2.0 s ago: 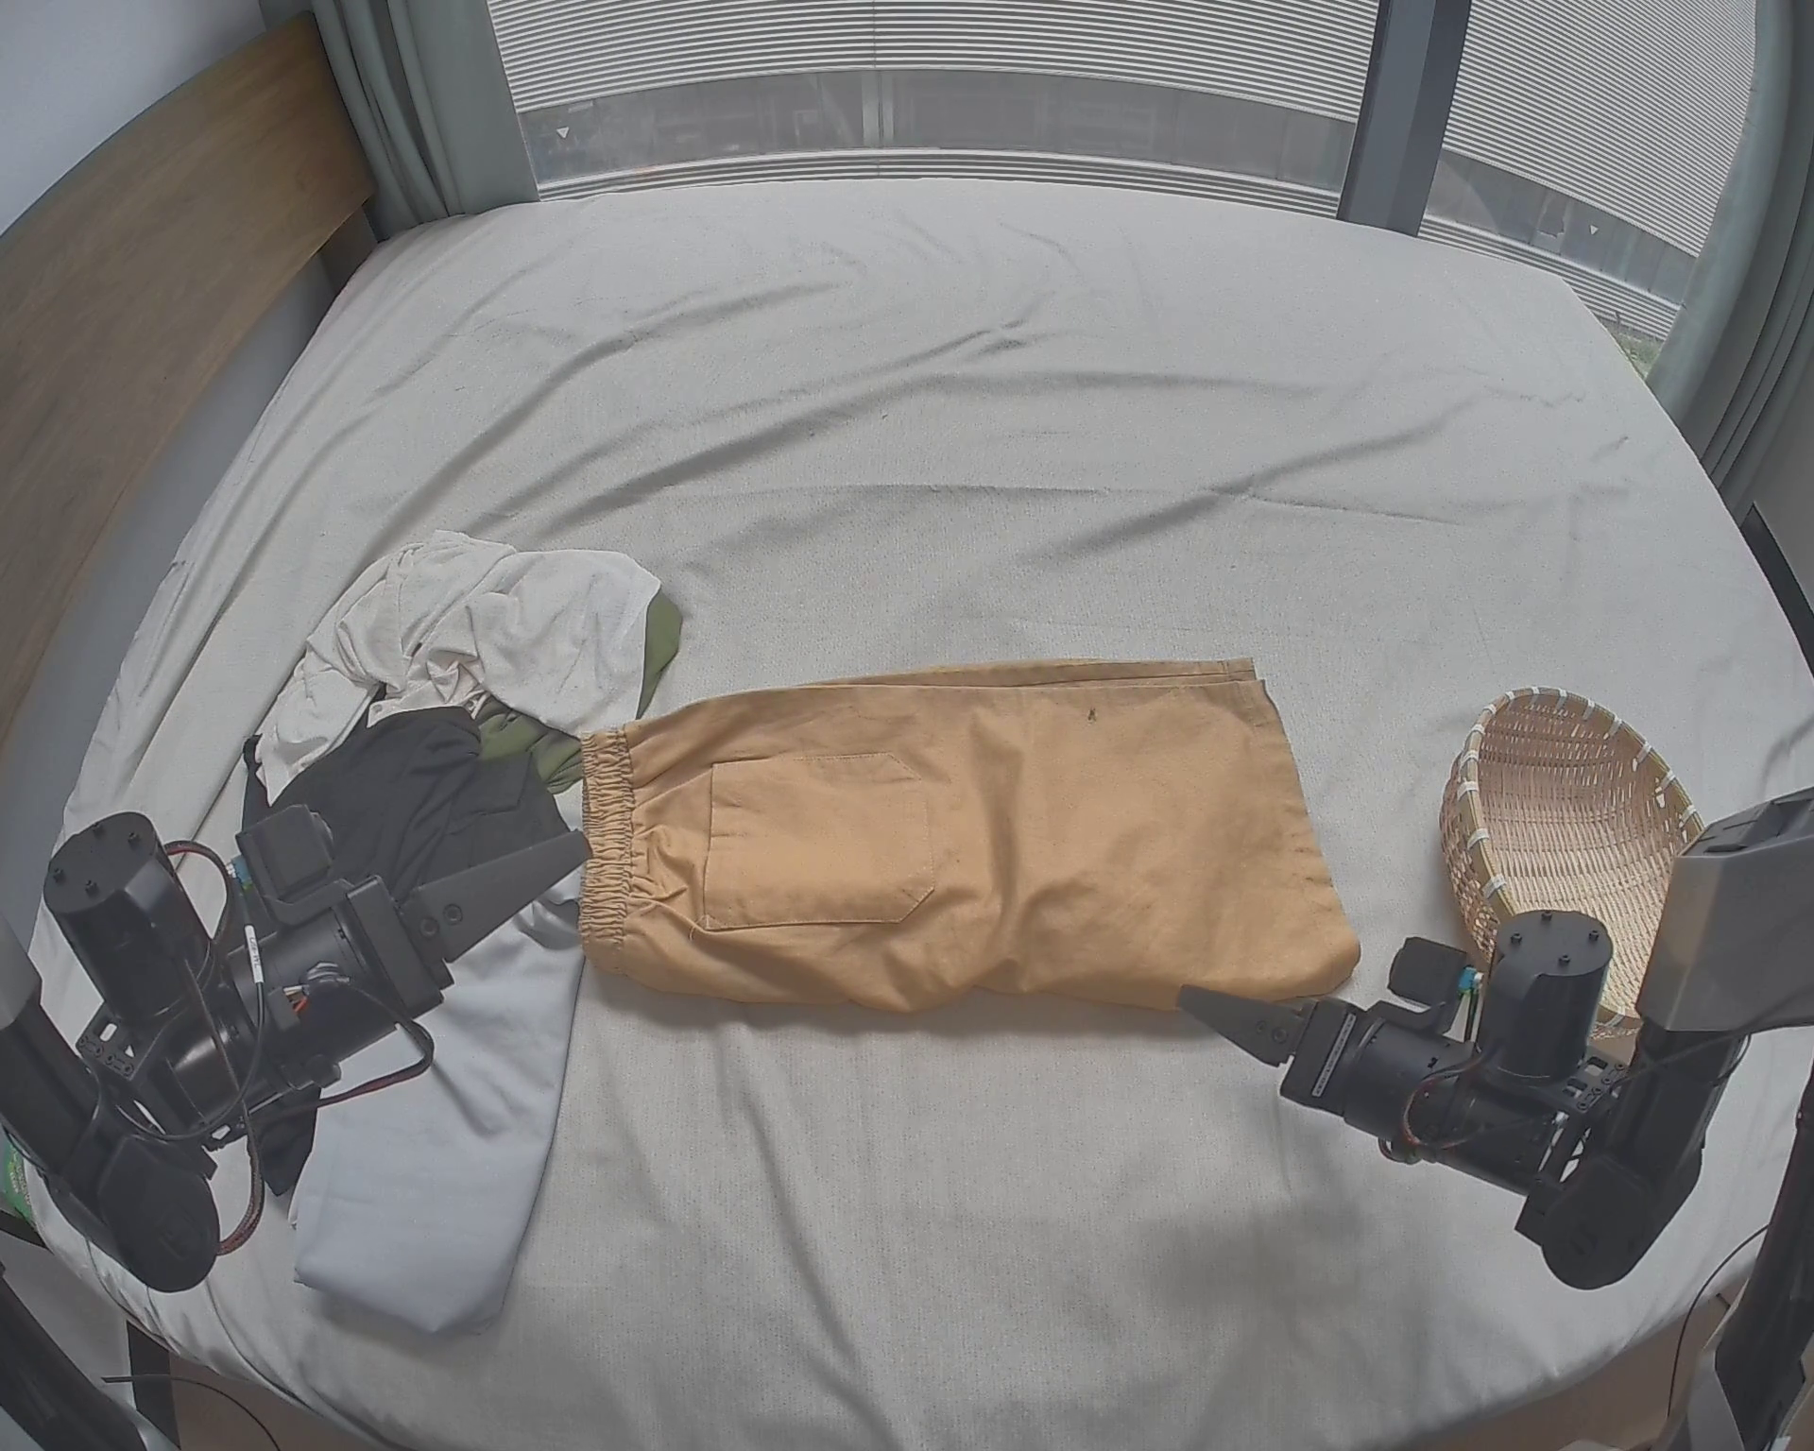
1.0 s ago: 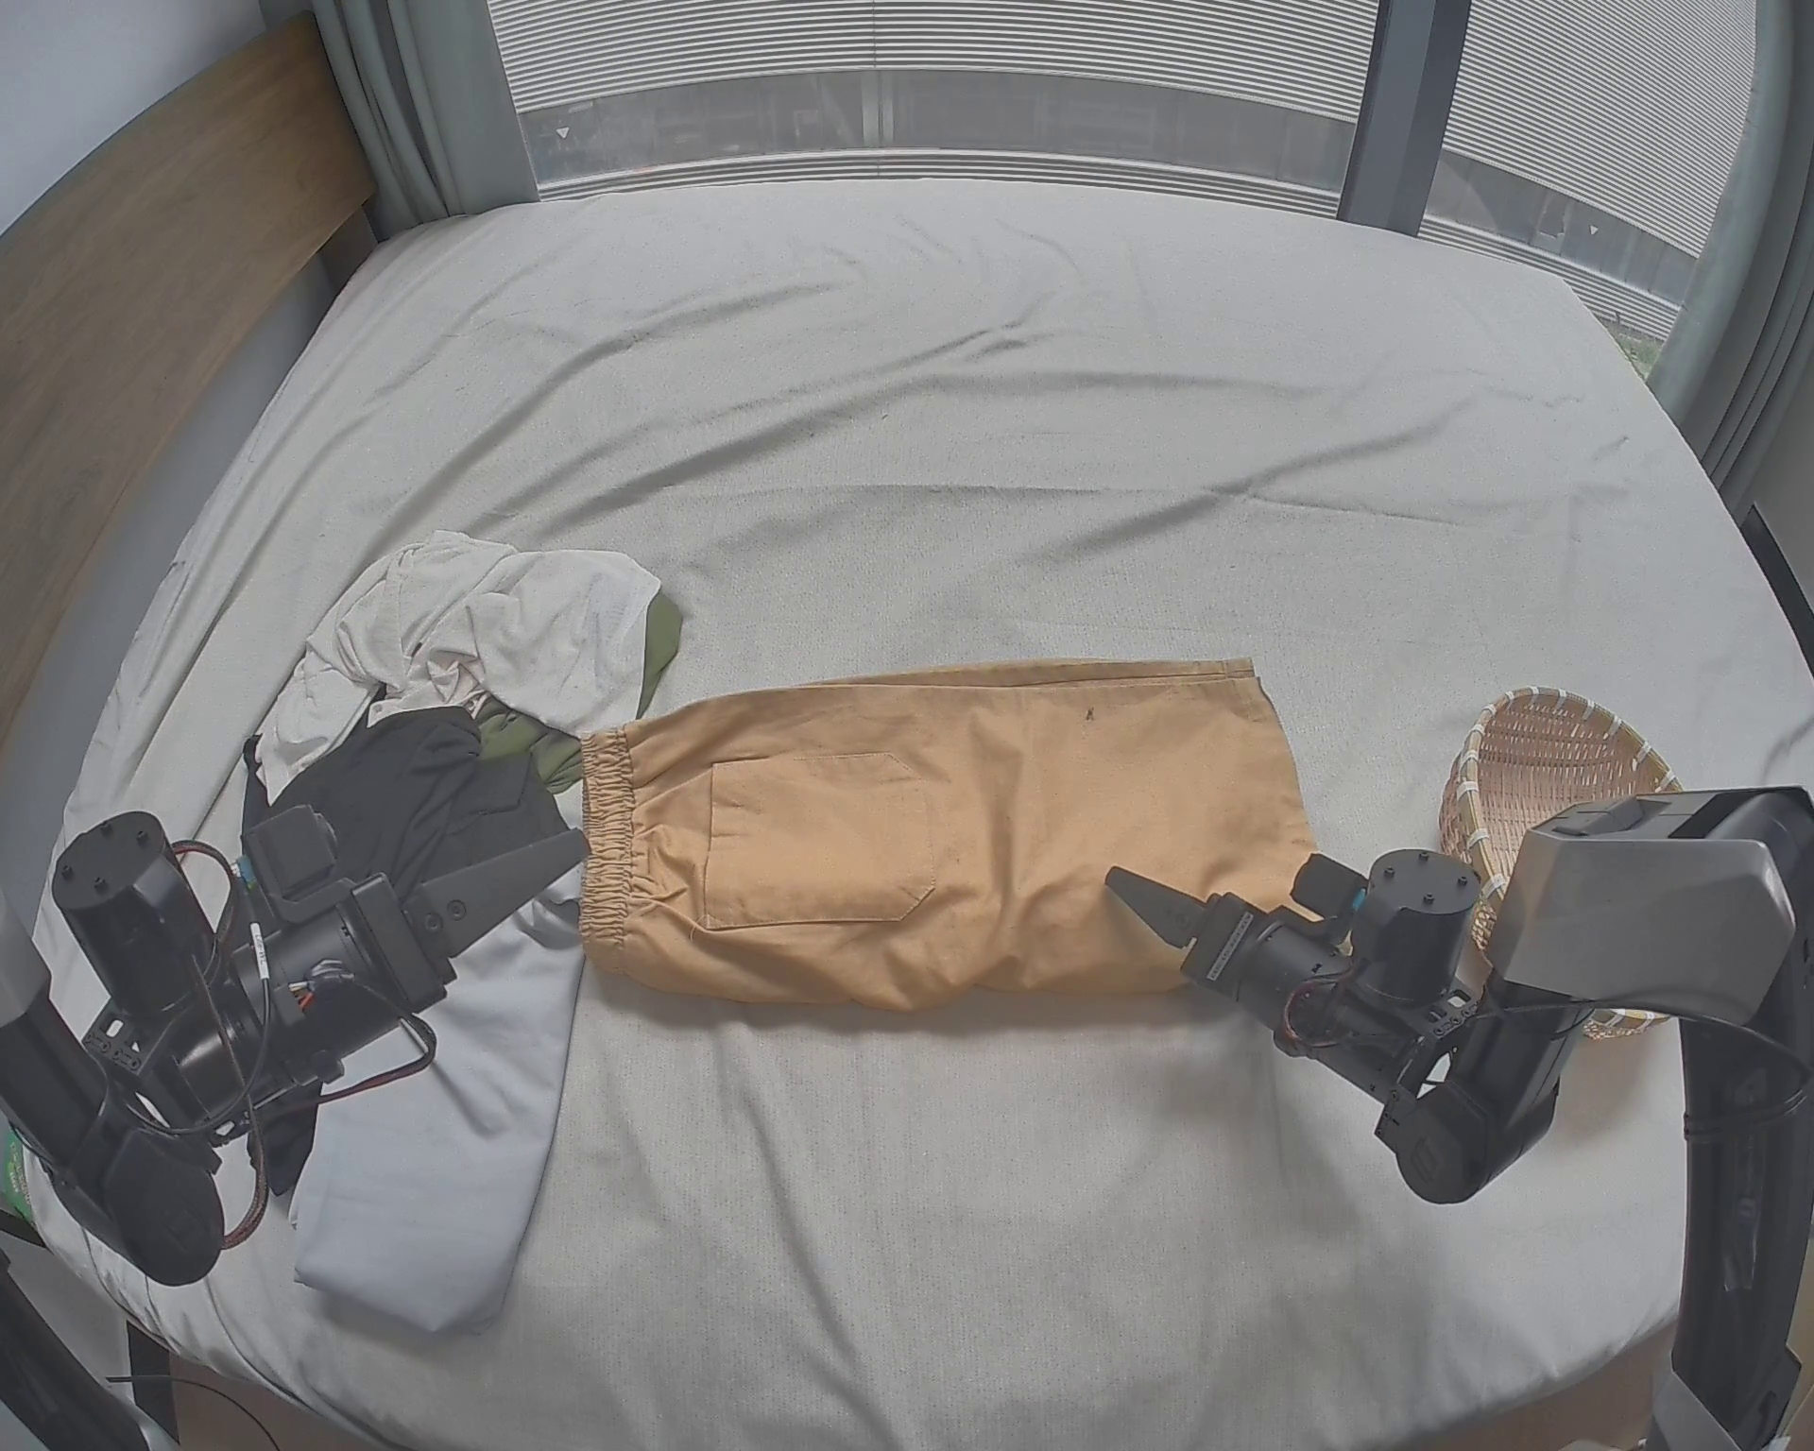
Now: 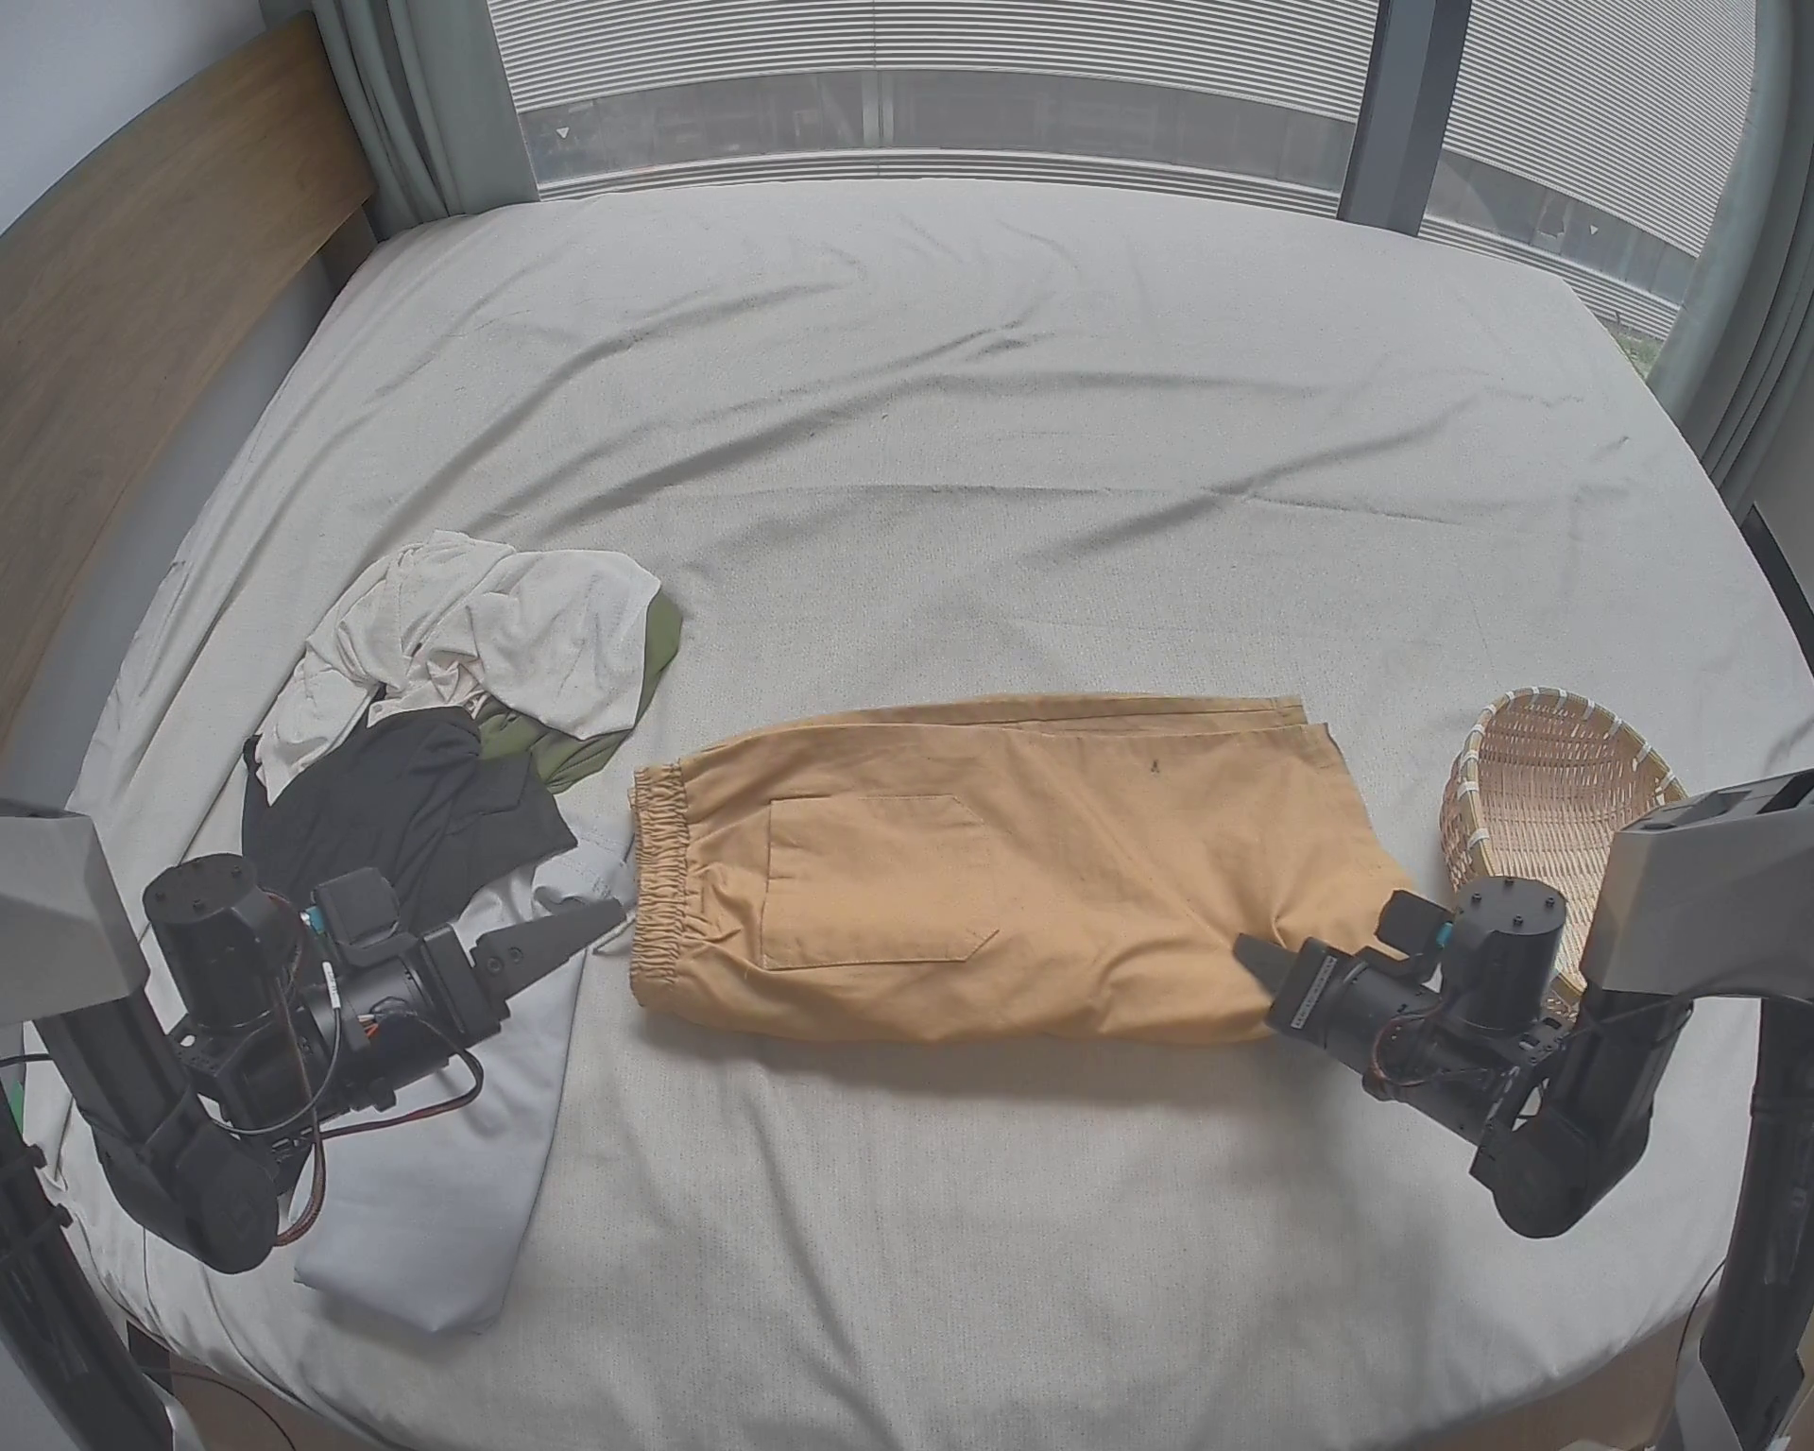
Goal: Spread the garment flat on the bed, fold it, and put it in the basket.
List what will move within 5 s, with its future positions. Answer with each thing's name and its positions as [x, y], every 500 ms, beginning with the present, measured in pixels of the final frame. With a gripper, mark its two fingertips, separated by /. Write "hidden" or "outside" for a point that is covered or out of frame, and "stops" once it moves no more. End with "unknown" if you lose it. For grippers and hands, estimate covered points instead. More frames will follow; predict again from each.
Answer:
tan shorts: [1020, 876] [1049, 898] [1071, 915] [1075, 917] [1079, 924] [1077, 924] [1004, 953] [931, 983] [881, 1005] [922, 1001] [980, 991]
robot's left gripper: [565, 956]/[620, 920] [620, 1031]/[682, 999] [661, 1051]/[734, 1018] [714, 979]/[795, 947] [737, 943]/[811, 900] [752, 927]/[763, 919] [686, 971]/[696, 963] [554, 995]/[562, 986] [516, 978]/[523, 969] [622, 942]/[629, 935] [773, 897]/[783, 893]
robot's right gripper: [1255, 936]/[1261, 938] [1302, 964]/[1308, 966] [1273, 964]/[1361, 985] [1349, 953]/[1425, 967] [1408, 911]/[1472, 928] [1405, 912]/[1468, 928] [1380, 915]/[1448, 931] [1352, 887]/[1418, 912] [1334, 880]/[1400, 905] [1345, 843]/[1404, 877] [1346, 817]/[1399, 856]

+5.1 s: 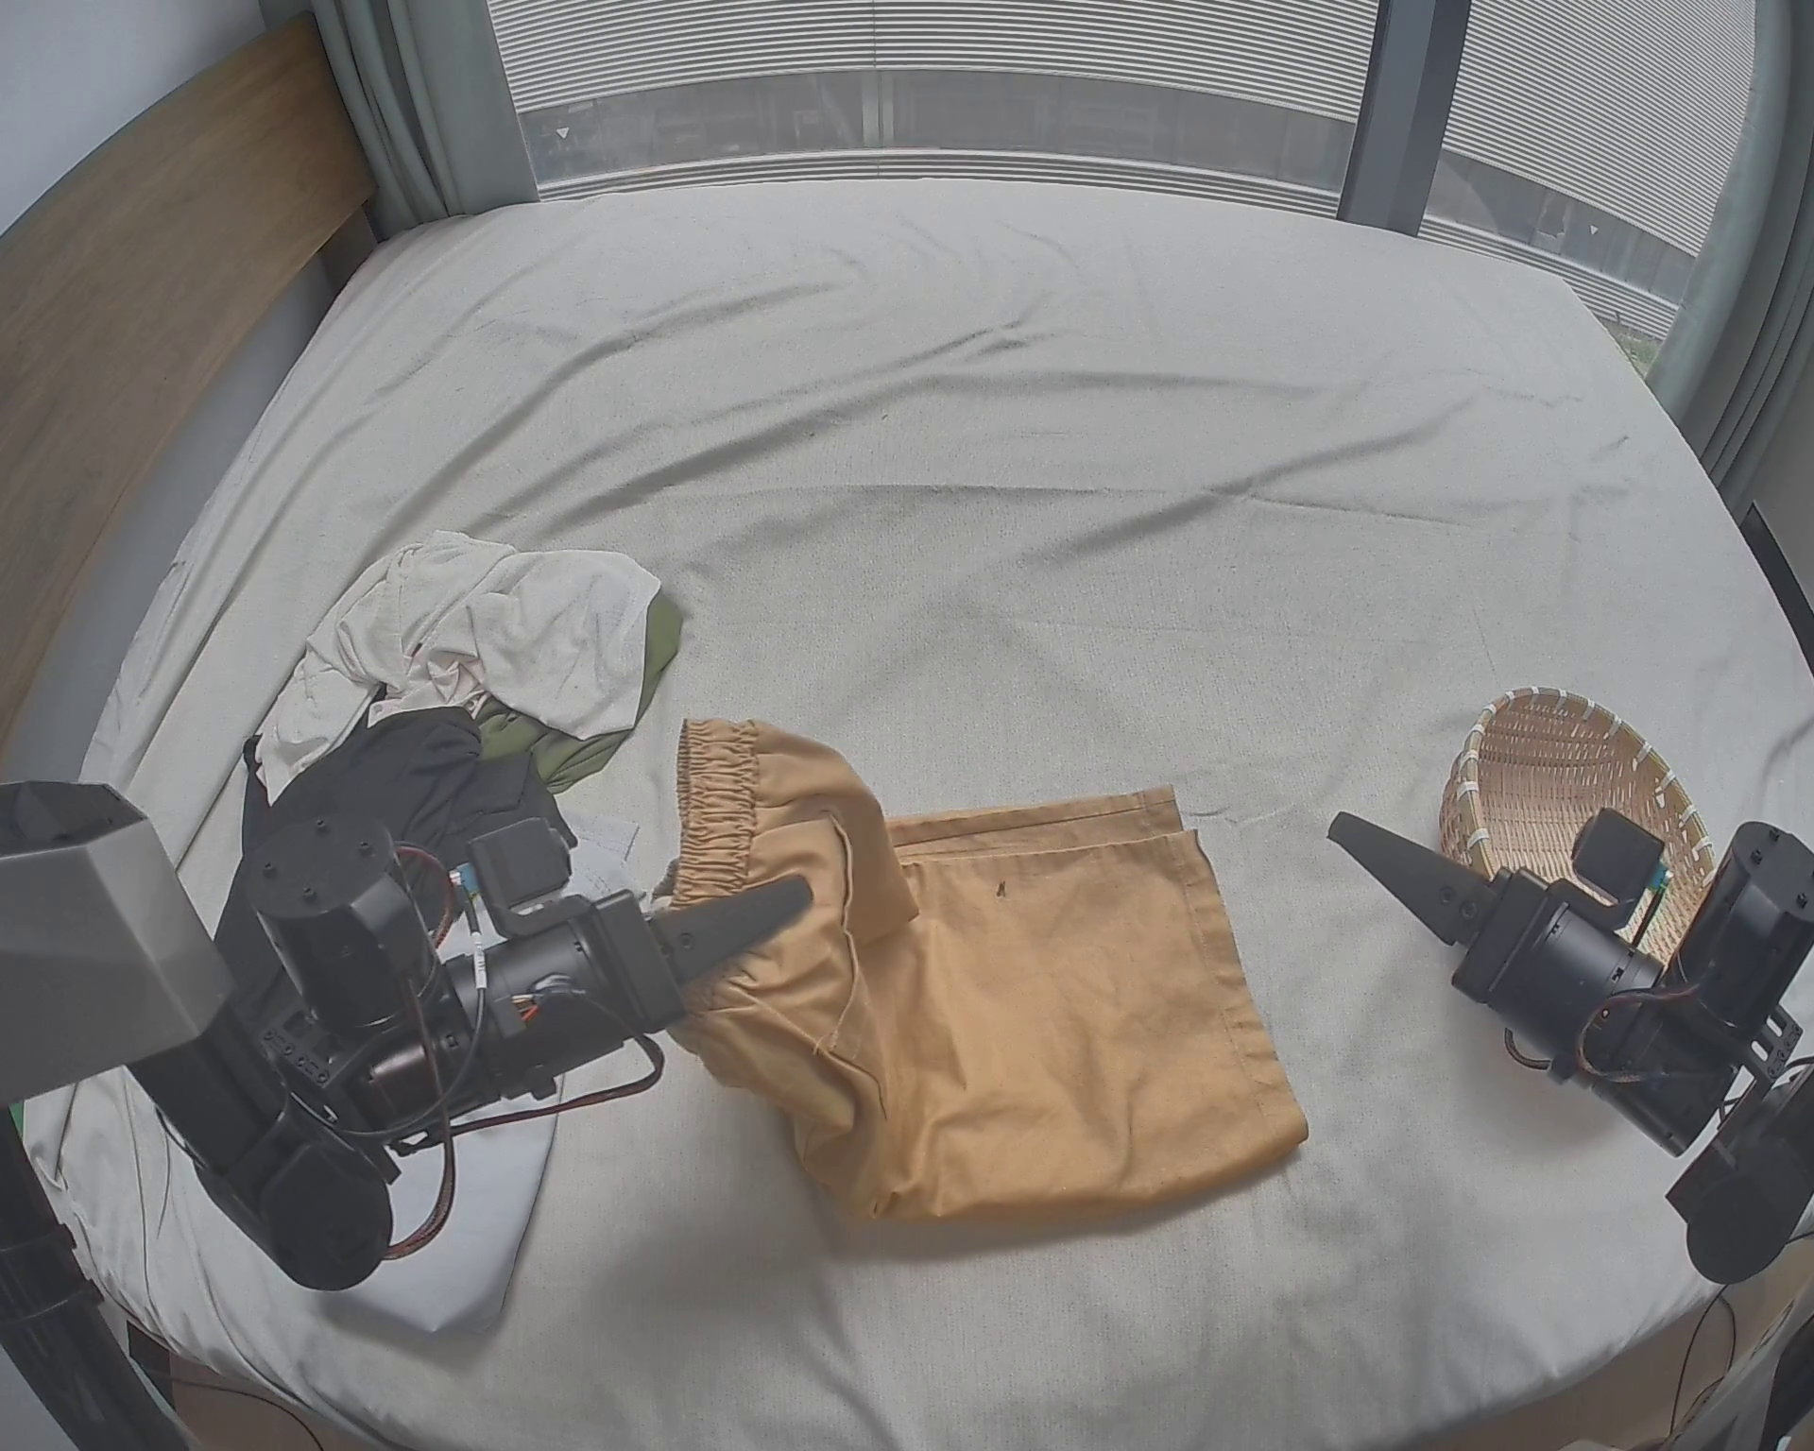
tan shorts: [992, 989] [1057, 986] [1066, 996] [1074, 1005] stops
robot's left gripper: [807, 888]/[817, 884] [974, 883]/[987, 881] [1055, 910]/[1069, 909] [1114, 947]/[1128, 947] [1087, 955]/[1173, 954] [1065, 963]/[1160, 960] [843, 880]/[929, 863] [641, 887]/[724, 897] [602, 973]/[688, 1005] stops
robot's right gripper: [1348, 814]/[1400, 854] [1379, 794]/[1426, 840] [1386, 796]/[1431, 842] [1387, 806]/[1430, 853] [1388, 814]/[1431, 861] [1384, 824]/[1428, 870] [1362, 853]/[1410, 894] [1282, 940]/[1351, 952] [1292, 1020]/[1368, 1024] [1265, 1092]/[1355, 1101] [1225, 1119]/[1319, 1129]

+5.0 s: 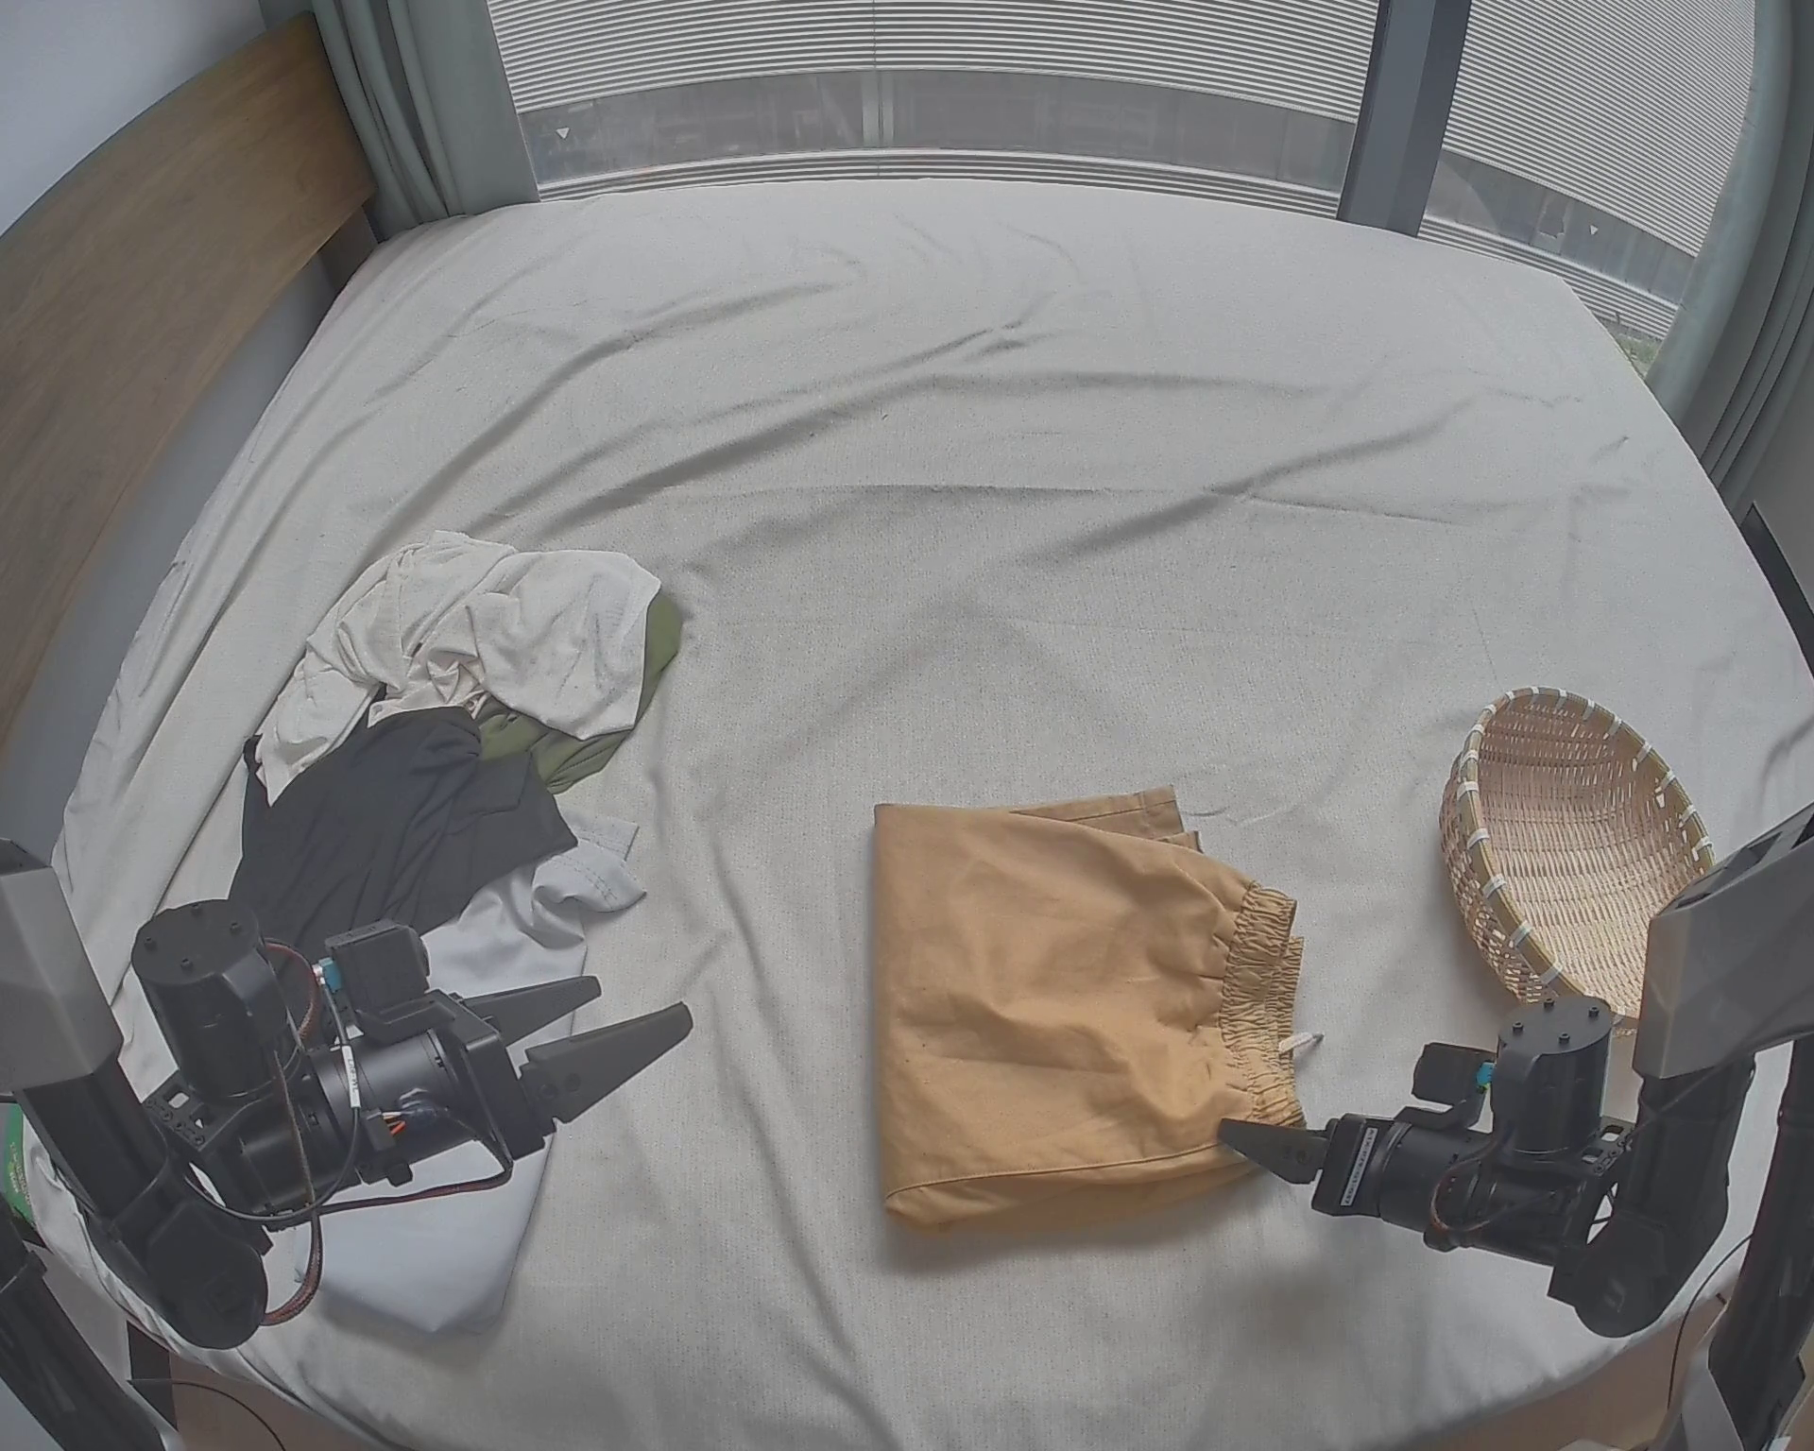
tan shorts: [1083, 1012] [1083, 1012] [1074, 1012] [1066, 1012] [1071, 1012] [1081, 1028] [1152, 1028] [1202, 985] [1277, 861] [1425, 774] [1527, 734]
robot's left gripper: [594, 982]/[681, 1018] [594, 982]/[682, 1018] [594, 980]/[681, 1017] [595, 982]/[683, 1020] [597, 989]/[686, 1029] [597, 992]/[686, 1033] [597, 982]/[685, 1025] [605, 983]/[695, 1029] [603, 980]/[697, 1038] [608, 985]/[702, 1044] [622, 990]/[717, 1051]
robot's right gripper: [1225, 1119]/[1319, 1129] [1174, 1103]/[1270, 1112] [1115, 1065]/[1213, 1071] [1160, 1070]/[1179, 1071] [1172, 1060]/[1195, 1061] [1160, 1025]/[1179, 1023] [1257, 973]/[1261, 963] [1280, 956]/[1283, 944] [1368, 790]/[1378, 785] [1524, 694]/[1535, 695] [1623, 662]/[1635, 665]

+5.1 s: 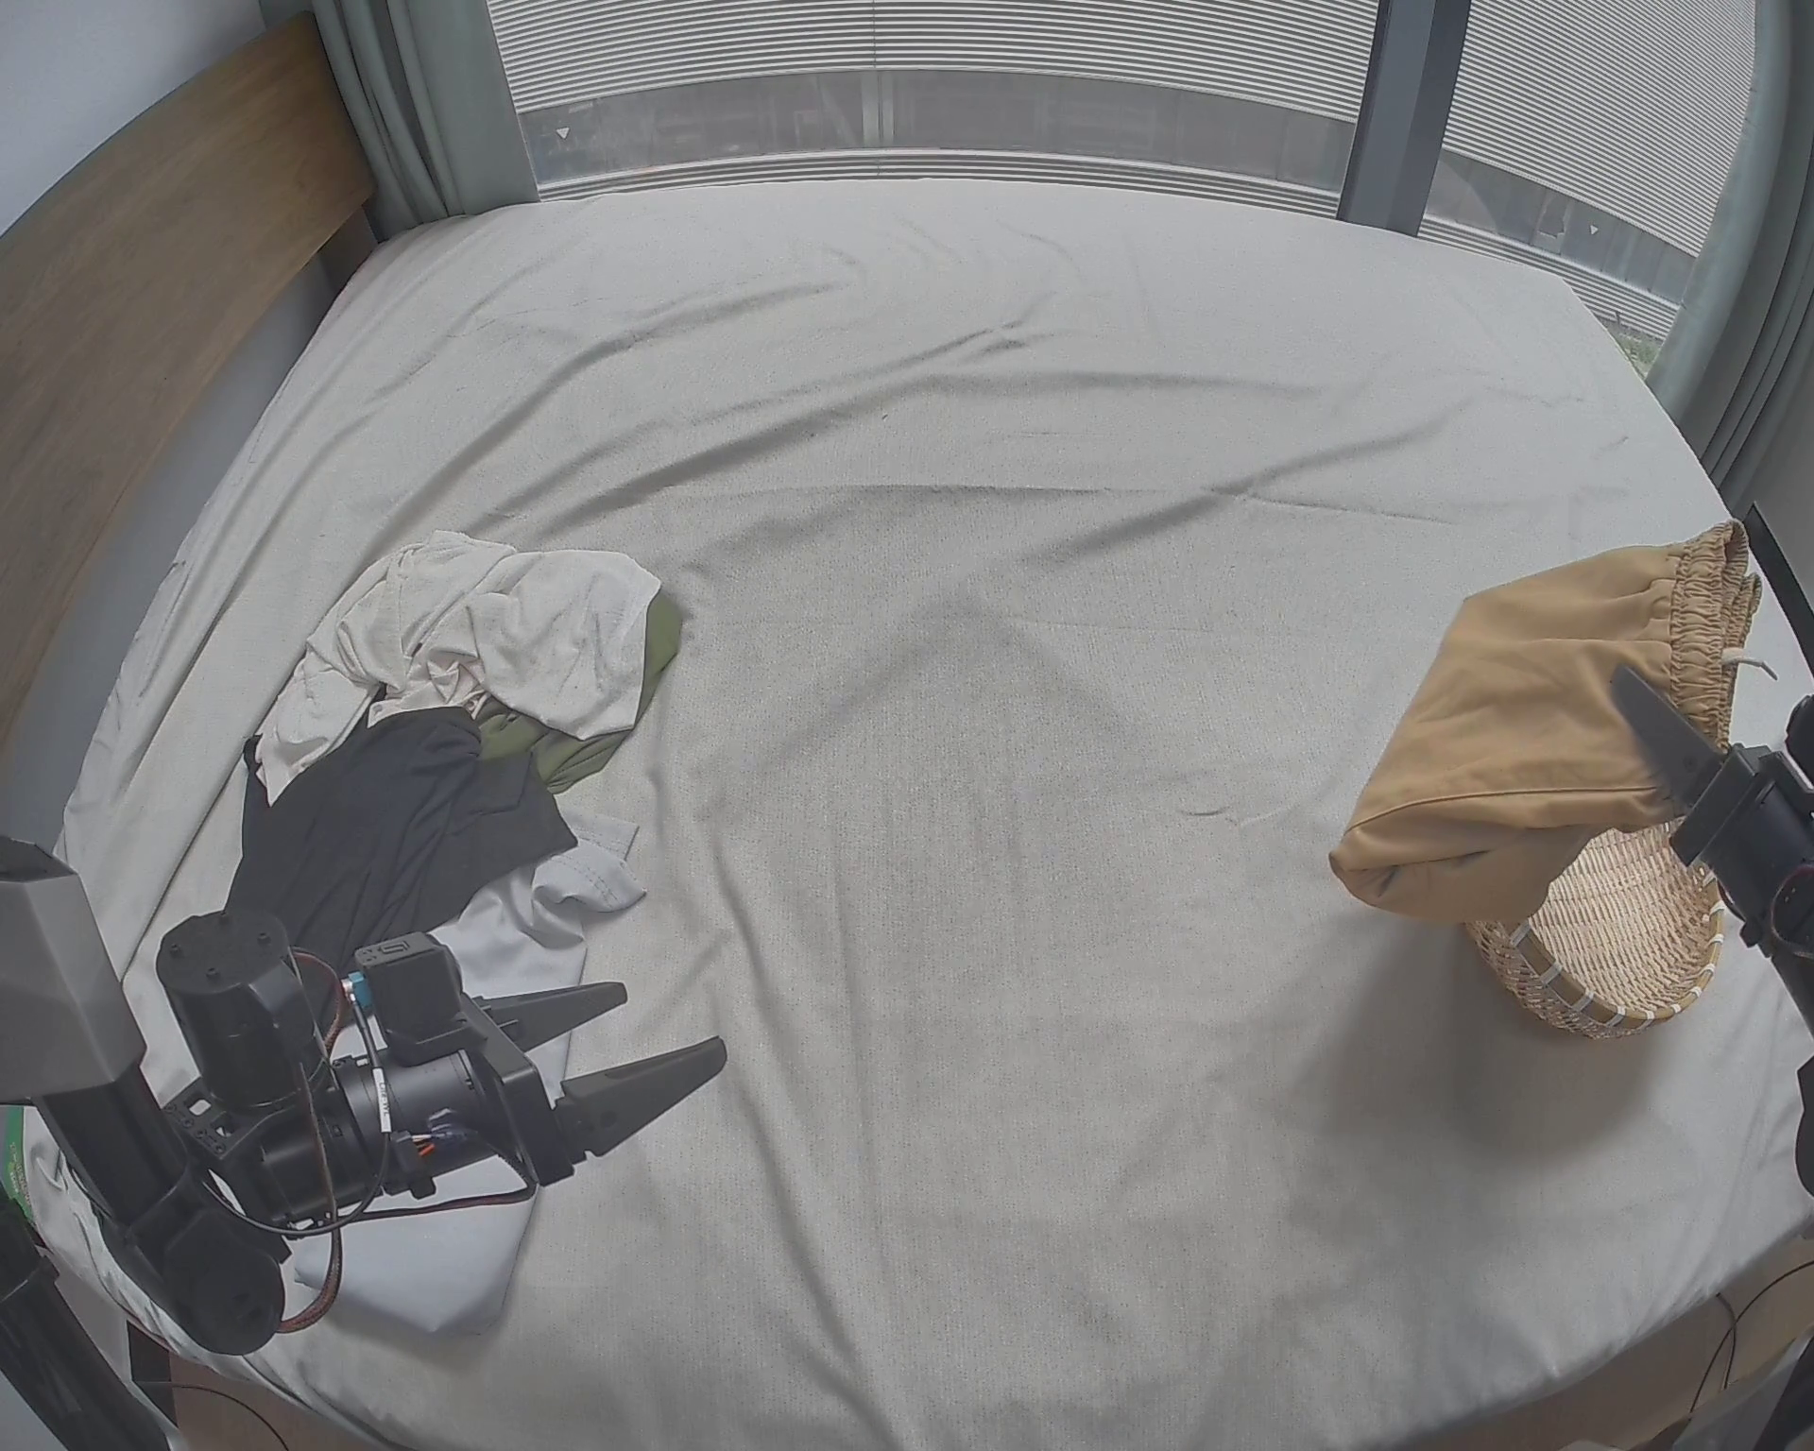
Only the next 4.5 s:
tan shorts: [1545, 728] [1573, 751] [1533, 799] [1548, 884] stops
robot's left gripper: [621, 989]/[716, 1050] [621, 984]/[716, 1047] [621, 983]/[716, 1045] [621, 978]/[716, 1042] [629, 964]/[723, 1035] [577, 949]/[652, 1079] [364, 1032]/[391, 1159] [267, 1260]/[315, 1408] [155, 1231]/[273, 1348] [77, 1211]/[205, 1283]
robot's right gripper: [1630, 668]/[1643, 670] [1642, 695]/[1657, 698] [1625, 728]/[1694, 740] [1648, 745]/[1715, 752] [1463, 812]/[1527, 773] [1439, 888]/[1494, 811] [1566, 1022]/[1613, 925] [1674, 1223]/[1726, 1118] [1686, 1222]/[1781, 1140] [1709, 1205]/[1804, 1144]

